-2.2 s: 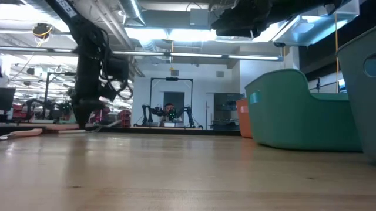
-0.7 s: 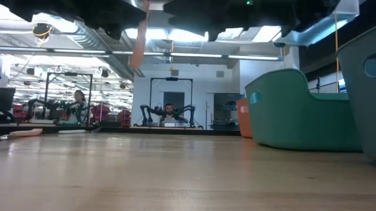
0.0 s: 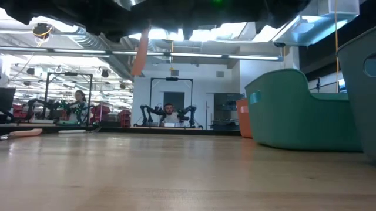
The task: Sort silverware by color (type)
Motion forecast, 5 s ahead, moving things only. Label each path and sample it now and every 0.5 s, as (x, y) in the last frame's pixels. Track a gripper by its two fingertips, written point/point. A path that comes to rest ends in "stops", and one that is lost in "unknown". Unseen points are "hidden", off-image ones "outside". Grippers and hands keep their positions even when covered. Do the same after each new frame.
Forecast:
pink-handled utensil: (143, 39) (144, 41) (217, 17) (290, 17) (320, 34) (321, 42) (324, 61) (327, 69) hidden hidden hidden
robot's left gripper: (149, 26)/(148, 25) (150, 29)/(148, 25) (143, 25)/(138, 18) (137, 33)/(131, 24) (139, 49)/(134, 41) (139, 49)/(134, 41) (139, 49)/(133, 42) stops
robot's right gripper: (133, 14)/(136, 18) (135, 19)/(136, 20) outside (272, 4)/(271, 5) (304, 38)/(304, 39) (305, 47)/(305, 47) (308, 64)/(308, 65) (316, 81)/(316, 81) (321, 76)/(321, 76) (337, 72)/(336, 72) (361, 45)/(359, 46)

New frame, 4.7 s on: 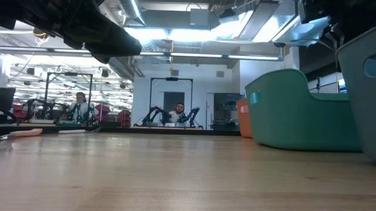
robot's left gripper: (140, 51)/(135, 44) (140, 52)/(135, 44) (140, 52)/(135, 45) (140, 52)/(135, 45) (140, 52)/(134, 45) (140, 52)/(134, 45) (140, 52)/(134, 45) (137, 42)/(132, 34) (89, 65)/(91, 64) (41, 104)/(47, 107) (32, 113)/(38, 118)
robot's right gripper: (344, 71)/(343, 71) outside/(375, 7) outside outside outside outside outside outside/(292, 2) (202, 4)/(202, 12) (179, 32)/(181, 36) (179, 35)/(182, 38)

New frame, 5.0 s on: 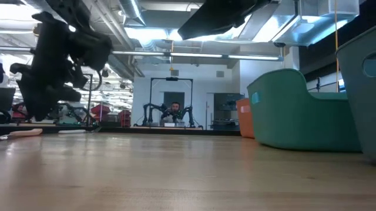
pink-handled fork: (18, 134) (18, 134) (18, 134) (18, 134) (21, 134) (29, 135) (36, 136) (40, 136) (44, 136) (49, 135) (72, 108)
robot's left gripper: (32, 113)/(38, 118) (27, 128)/(31, 134) (32, 128)/(35, 134) (17, 110)/(19, 117) (25, 121)/(24, 128) (35, 121)/(33, 128) (54, 103)/(54, 110) (55, 111)/(61, 113) (53, 136)/(60, 138) (61, 137)/(63, 138) (87, 120)/(88, 119)
robot's right gripper: (179, 35)/(182, 38) (179, 35)/(182, 38) (179, 35)/(182, 38) (179, 34)/(181, 37) (179, 34)/(181, 37) (179, 35)/(182, 38) (183, 41)/(185, 43) (185, 44)/(187, 46) (185, 44)/(187, 46) (182, 39)/(185, 44) (170, 26)/(173, 39)

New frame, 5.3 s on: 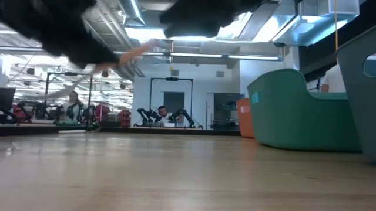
pink-handled fork: (97, 69) (105, 54) (105, 54) (105, 56) hidden hidden hidden hidden hidden hidden hidden
robot's left gripper: (120, 67)/(118, 65) (132, 44)/(130, 42) (132, 38)/(130, 35) (133, 43)/(128, 38) (130, 48)/(124, 43) (129, 49)/(123, 44) (129, 48)/(124, 43) (130, 52)/(125, 47) (124, 58)/(118, 53) (126, 59)/(120, 55) (131, 63)/(125, 58)
robot's right gripper: (161, 22)/(166, 35) (136, 6)/(144, 22) (138, 14)/(140, 18) (146, 11)/(147, 13) outside outside outside outside outside outside outside

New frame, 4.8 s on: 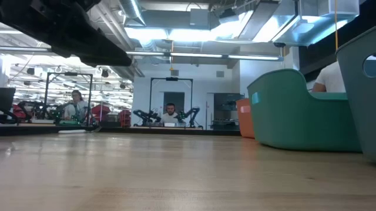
robot's left gripper: (131, 62)/(126, 58) (130, 63)/(125, 58) (130, 63)/(125, 58) (130, 63)/(125, 58) (130, 62)/(125, 57) (134, 55)/(130, 48) (136, 62)/(140, 60) (88, 86)/(93, 89) (84, 112)/(90, 115) (76, 122)/(82, 126) (75, 127)/(80, 132)
robot's right gripper: outside outside outside outside outside outside outside/(273, 2) (209, 14)/(206, 24) (201, 11)/(201, 22) stops

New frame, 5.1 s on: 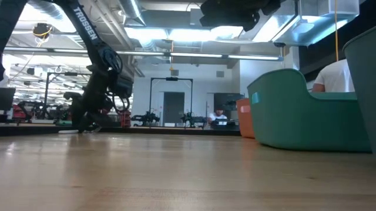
white-handled utensil: (79, 131) (79, 131) (80, 131) (80, 131) (82, 131) (89, 131) (96, 131) (97, 131) (97, 132) (100, 132) (105, 132)
robot's left gripper: (75, 128)/(80, 132) (77, 130)/(80, 132) (76, 117)/(76, 117) (76, 121)/(76, 121) (78, 130)/(78, 130) (91, 125)/(91, 125) (100, 122)/(104, 124) (90, 129)/(96, 132) (93, 131)/(98, 133) (91, 131)/(92, 132) (111, 110)/(112, 111)

